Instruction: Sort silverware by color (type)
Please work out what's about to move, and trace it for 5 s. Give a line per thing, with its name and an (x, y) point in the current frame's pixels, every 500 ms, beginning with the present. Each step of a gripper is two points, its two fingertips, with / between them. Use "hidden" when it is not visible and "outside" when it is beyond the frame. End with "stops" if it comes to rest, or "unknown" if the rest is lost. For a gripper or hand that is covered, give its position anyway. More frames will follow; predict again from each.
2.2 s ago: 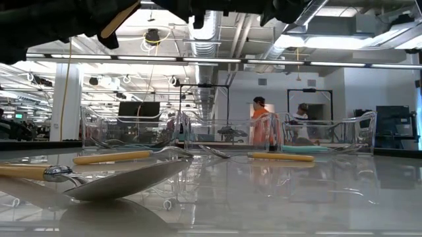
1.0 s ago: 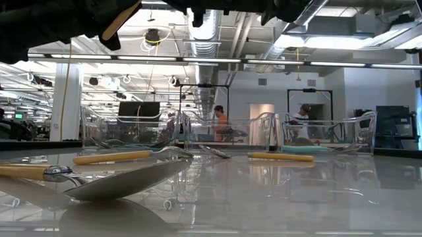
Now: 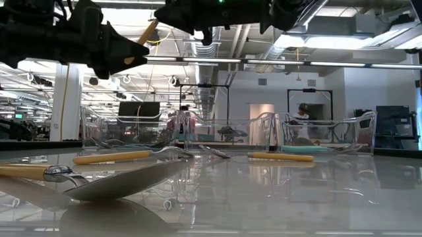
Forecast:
yellow-handled fork: (152, 28) (180, 46) (202, 63) (216, 78) (226, 94) (227, 110) (227, 124) (229, 133) (229, 148) stops
robot's left gripper: (147, 59)/(148, 51) (144, 67)/(148, 60) (141, 78)/(146, 72) (141, 79)/(145, 74) (141, 79)/(146, 73) (140, 81)/(145, 75) stops
robot's right gripper: (161, 23)/(163, 25) (173, 18)/(175, 20) (202, 71)/(204, 71) (215, 78)/(217, 78) (222, 82)/(224, 81) (223, 104)/(224, 103) (223, 124)/(224, 122) (221, 132)/(223, 130) (217, 131)/(220, 126) (206, 81)/(210, 78) (273, 19)/(275, 22)

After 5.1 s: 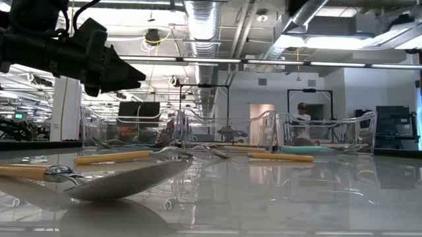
robot's left gripper: (140, 84)/(145, 78) (142, 83)/(145, 76) (144, 82)/(144, 72) (143, 82)/(144, 74) (143, 82)/(144, 74) (145, 78)/(144, 69) (147, 64)/(146, 53) (147, 64)/(145, 54) stops
robot's right gripper: (289, 15)/(292, 18) (300, 6)/(300, 22) (252, 86)/(260, 96) (225, 99)/(238, 104) (216, 76)/(224, 80) (251, 58)/(257, 66) (264, 69)/(268, 78) (242, 70)/(248, 80) (240, 110)/(247, 113) (244, 154)/(250, 151) (248, 170)/(256, 168)

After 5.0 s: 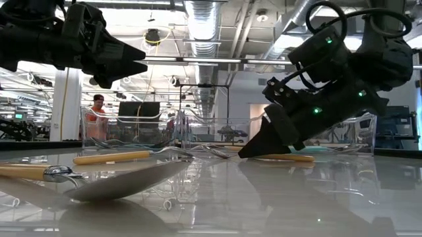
yellow-handled fork: (257, 155) (261, 152) (262, 140) (256, 99) (241, 57) (235, 63) (231, 75) (227, 84) (227, 88) (228, 97) (228, 97)
robot's right gripper: (248, 170)/(256, 168) (253, 171)/(255, 170) (245, 142)/(247, 143) (239, 96)/(241, 99) (224, 51)/(227, 54) (223, 64)/(227, 65) (223, 72)/(225, 73) (216, 84)/(218, 85) (217, 88)/(218, 90) (216, 93)/(218, 94) (217, 96)/(219, 97)

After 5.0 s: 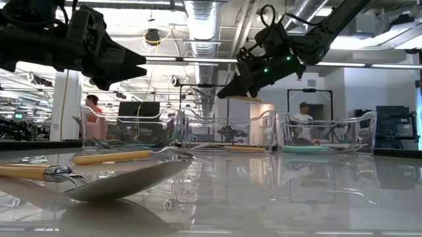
yellow-handled fork: (228, 97) (229, 106) (228, 116) (232, 121) (236, 130) (235, 135) (235, 135) (236, 136) (235, 137) (234, 141) (232, 145)
robot's right gripper: (217, 96)/(219, 97) (223, 103)/(225, 104) (217, 117)/(219, 118) (223, 122)/(225, 122) (224, 136)/(226, 137) (226, 138)/(228, 139) (225, 139)/(228, 139) (227, 140)/(230, 141) (227, 140)/(229, 140) (227, 140)/(229, 140) (227, 144)/(230, 144)

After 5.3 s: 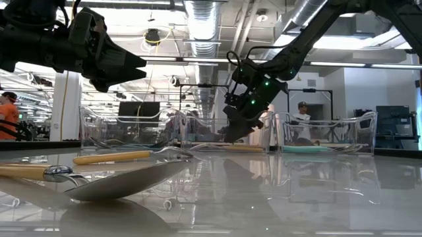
robot's right gripper: (225, 143)/(230, 143) (217, 108)/(225, 111) (197, 48)/(199, 56) (168, 61)/(167, 66) (150, 93)/(147, 92) (157, 137)/(148, 132) (155, 133)/(146, 127) (152, 129)/(145, 125) (152, 128)/(145, 125) (152, 127)/(144, 124) (149, 123)/(143, 121)

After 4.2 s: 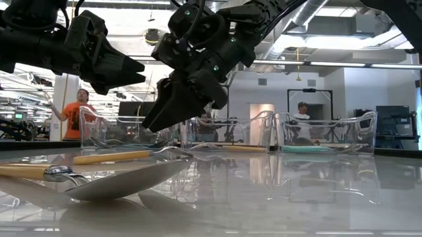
yellow-handled spoon: (134, 155) (134, 155) (134, 155) (134, 155) (135, 155) (137, 154) (139, 152) (141, 148) (143, 144) (166, 130) (201, 136)
robot's right gripper: (152, 128)/(145, 124) (152, 126)/(144, 124) (149, 123)/(143, 121) (148, 128)/(142, 126) (151, 148)/(143, 144) (155, 159)/(149, 155) (156, 160)/(155, 159) (152, 157)/(151, 157) (155, 144)/(154, 144) (182, 130)/(181, 131) (208, 140)/(207, 140)

